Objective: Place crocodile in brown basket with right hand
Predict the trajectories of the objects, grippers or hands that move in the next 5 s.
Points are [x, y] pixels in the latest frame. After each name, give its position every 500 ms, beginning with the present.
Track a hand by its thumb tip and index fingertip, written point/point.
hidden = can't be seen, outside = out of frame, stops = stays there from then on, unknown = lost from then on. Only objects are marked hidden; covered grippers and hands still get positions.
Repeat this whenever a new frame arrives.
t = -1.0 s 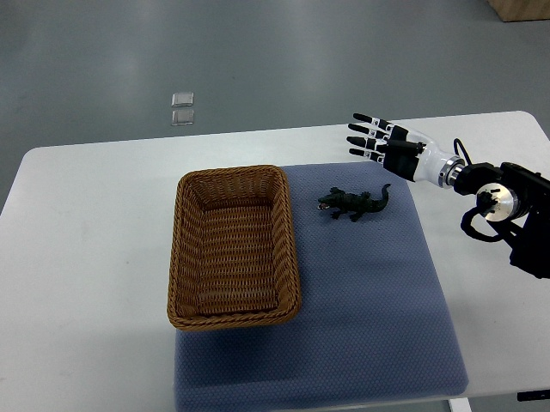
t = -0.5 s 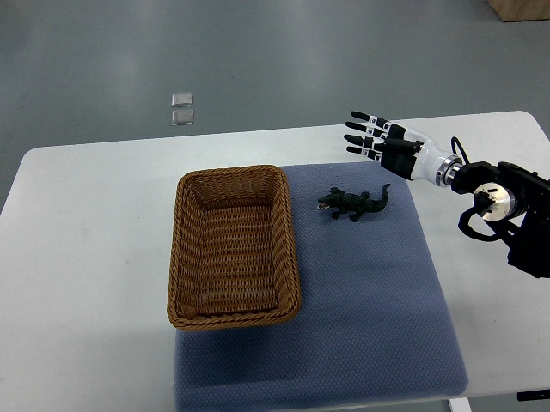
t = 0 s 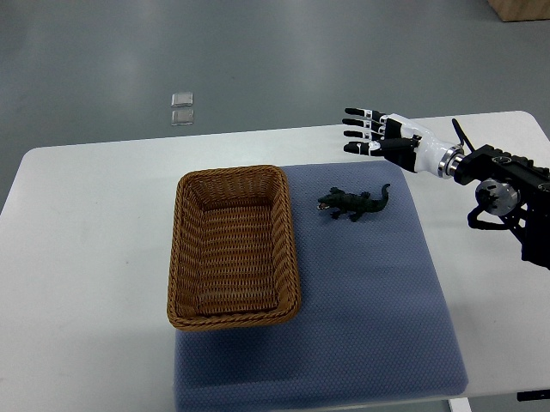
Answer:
dark green toy crocodile: [354, 203] [354, 203] [354, 203] [354, 203] [354, 203] [354, 203] [354, 202] [352, 202] [351, 201] [347, 193] [339, 173]
right white and black robot hand: [356, 148]/[344, 148] [349, 161]/[346, 125] [361, 197]/[324, 155] [356, 208]/[315, 170] [352, 213]/[315, 178] [349, 218]/[315, 186] [346, 221]/[315, 191] [346, 218]/[318, 191] [346, 216]/[320, 190] [345, 208]/[316, 183] [339, 187]/[308, 162]

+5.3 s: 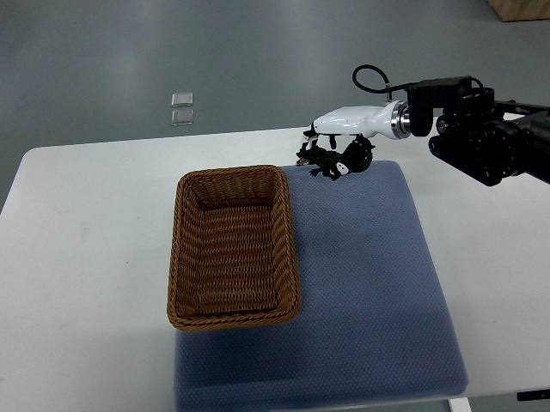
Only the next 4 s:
dark green toy crocodile: [333, 161] [267, 185] [230, 205] [238, 221] [244, 234] stops
right white and black robot hand: [336, 174]/[303, 149] [274, 196]/[233, 177] [240, 214]/[194, 200] [248, 230]/[204, 218] [253, 235]/[198, 224] [234, 229]/[174, 195] [214, 188]/[197, 141] [310, 137]/[295, 136] [361, 126]/[332, 141]

